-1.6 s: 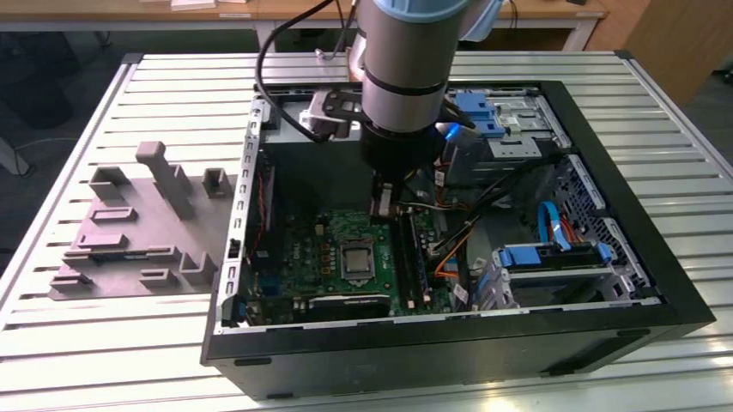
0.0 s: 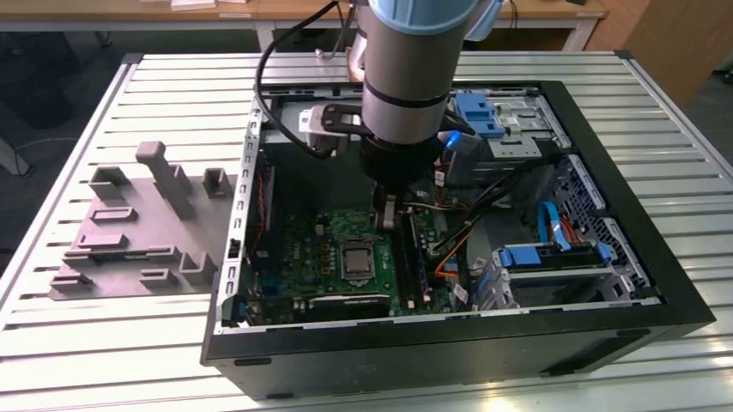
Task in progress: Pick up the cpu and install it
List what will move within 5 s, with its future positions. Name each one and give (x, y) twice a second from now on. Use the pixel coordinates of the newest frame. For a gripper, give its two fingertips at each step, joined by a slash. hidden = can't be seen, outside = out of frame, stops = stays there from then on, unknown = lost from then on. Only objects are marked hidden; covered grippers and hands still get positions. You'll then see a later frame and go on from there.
gripper: (386, 233)/(386, 233) (386, 234)/(386, 235) (385, 238)/(385, 239) (385, 240)/(385, 241) (385, 245)/(385, 245) (386, 250)/(386, 251) (386, 257)/(386, 258) (386, 263)/(386, 264) (386, 269)/(386, 270) stops

